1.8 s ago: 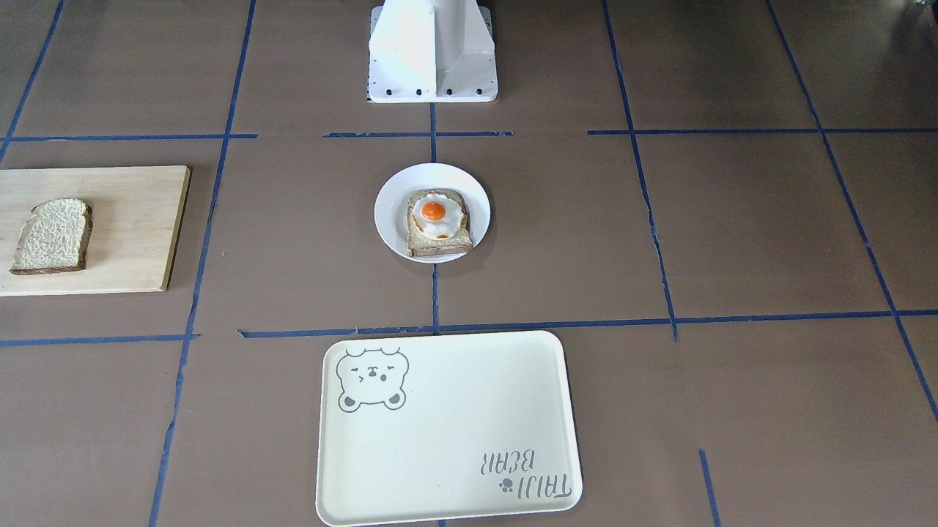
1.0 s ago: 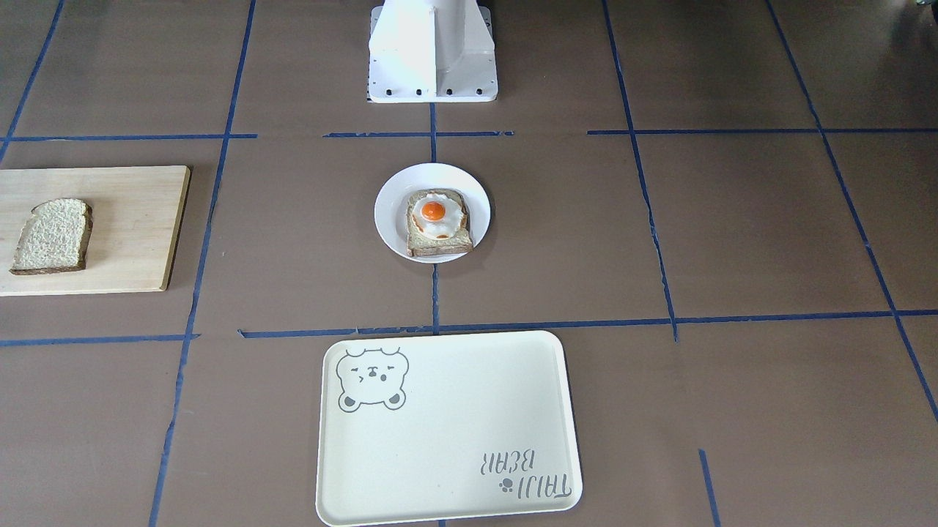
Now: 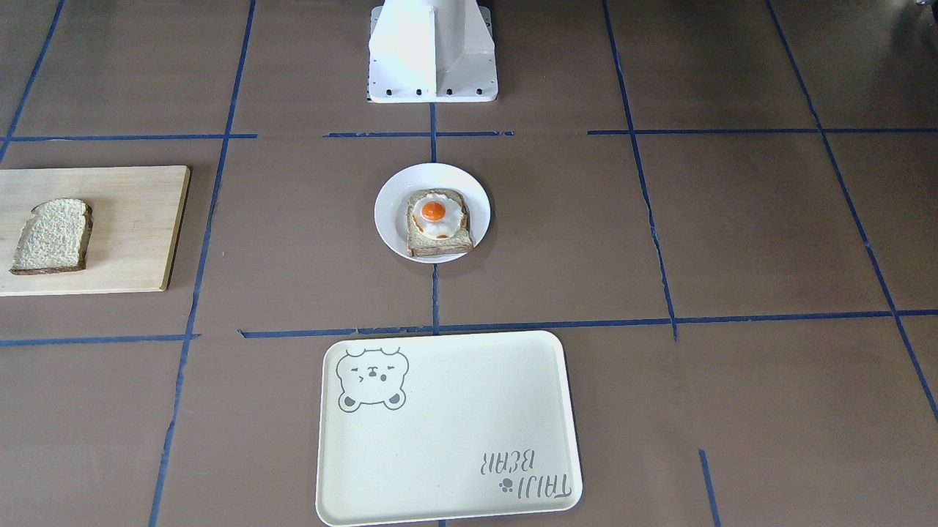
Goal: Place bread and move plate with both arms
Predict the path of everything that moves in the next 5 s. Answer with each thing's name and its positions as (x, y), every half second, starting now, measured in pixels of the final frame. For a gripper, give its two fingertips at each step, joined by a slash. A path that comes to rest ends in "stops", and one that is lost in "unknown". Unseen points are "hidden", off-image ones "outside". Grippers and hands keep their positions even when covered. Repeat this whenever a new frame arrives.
robot's right gripper: outside outside (8, 244)/outside (31, 242)/outside (41, 241)/(9, 242) (37, 241)/(13, 242) (41, 241)/(18, 242) (37, 241)/(29, 241) stops

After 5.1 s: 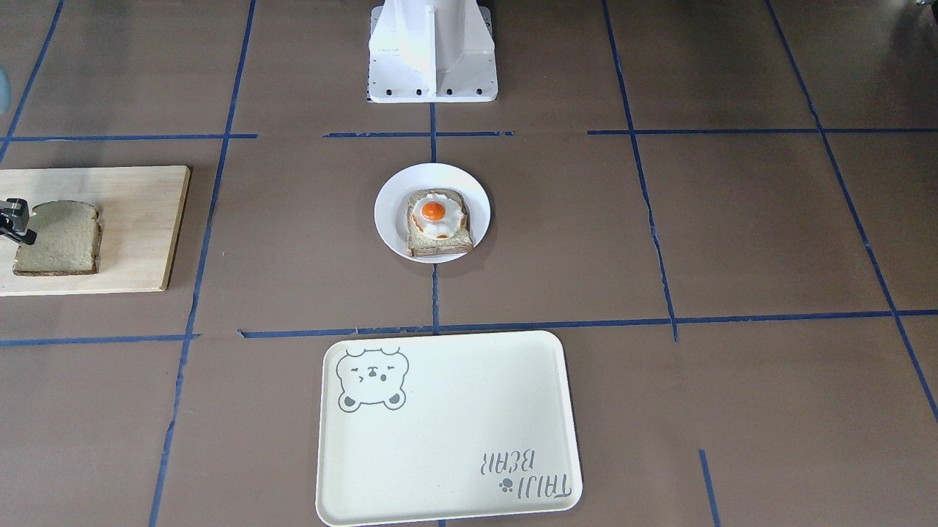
plain bread slice: (60, 239) (63, 231) (111, 219) (246, 210) (392, 190) (425, 199) (435, 210) stops
robot's left gripper: outside outside outside outside outside outside outside outside outside outside (911, 241)/(861, 234)
robot's right gripper: (35, 239)/(31, 239) (25, 220)/(21, 221) (69, 215)/(67, 216) (236, 206)/(233, 206) (380, 181)/(377, 182) (416, 194)/(412, 196) (415, 205)/(411, 206) (413, 205)/(410, 206) (420, 203)/(390, 212) (368, 234)/(322, 241) (287, 239)/(227, 247)

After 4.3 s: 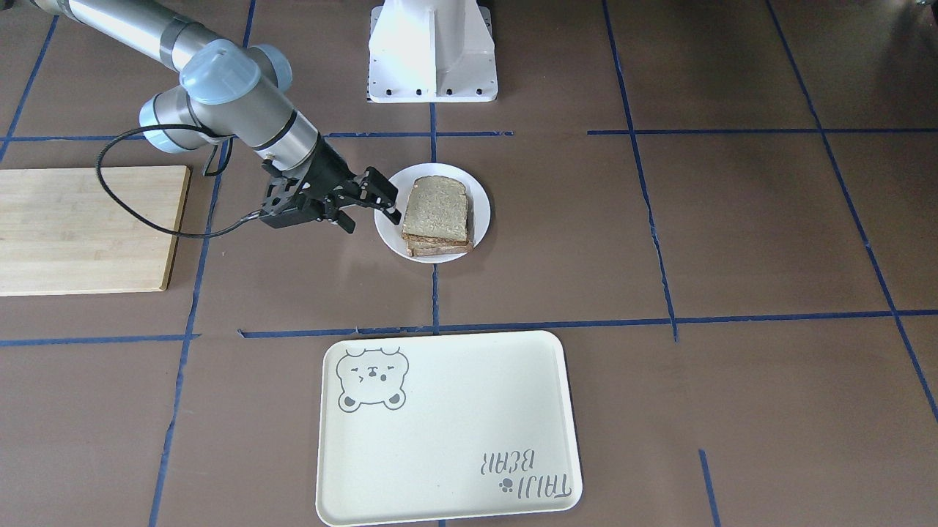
robot's left gripper: outside outside/(903, 227) (847, 242)/(806, 234) (765, 243)/(736, 235) (628, 232)/(608, 225) (538, 214)/(525, 209) (503, 212)/(493, 209) (485, 211)/(475, 208) (481, 210)/(471, 208) (472, 211)/(463, 209) (461, 202)/(458, 201)
robot's right gripper: (394, 221)/(352, 230) (323, 241)/(268, 248) (233, 239)/(168, 249) (132, 237)/(64, 250) (59, 227)/outside (37, 223)/outside stops

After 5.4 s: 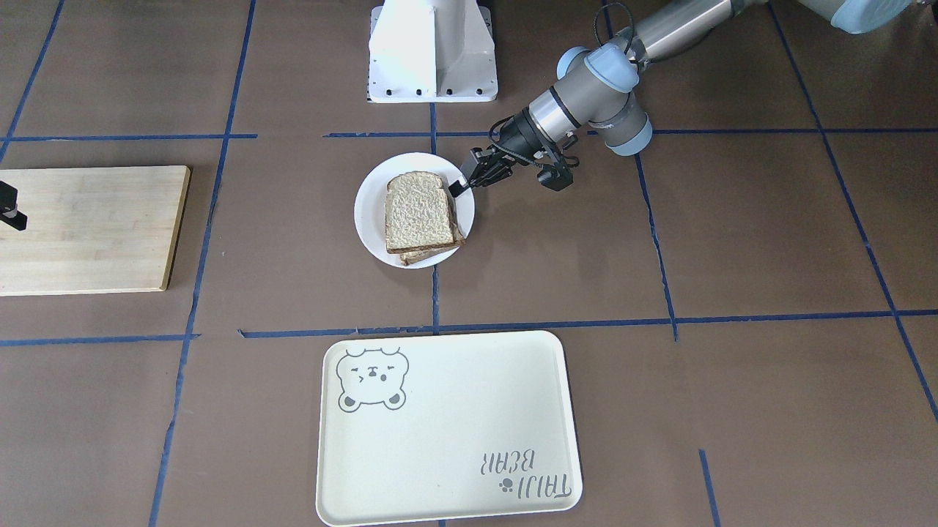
plain bread slice: (419, 212) (442, 309) (466, 405) (470, 426) stops
round white plate: (415, 211) (437, 305) (460, 400) (464, 421) stops
egg-topped bread slice: (425, 224) (449, 318) (473, 412) (477, 432) stops
robot's left gripper: (448, 195)/(447, 194) (452, 243)/(451, 243) (481, 355)/(481, 356) (481, 384)/(481, 386) (487, 367)/(478, 381) (549, 322)/(522, 348) (675, 265)/(628, 284) (842, 244)/(775, 254) outside/(921, 220) outside outside
robot's right gripper: (16, 227)/outside outside outside outside outside outside outside outside outside stops

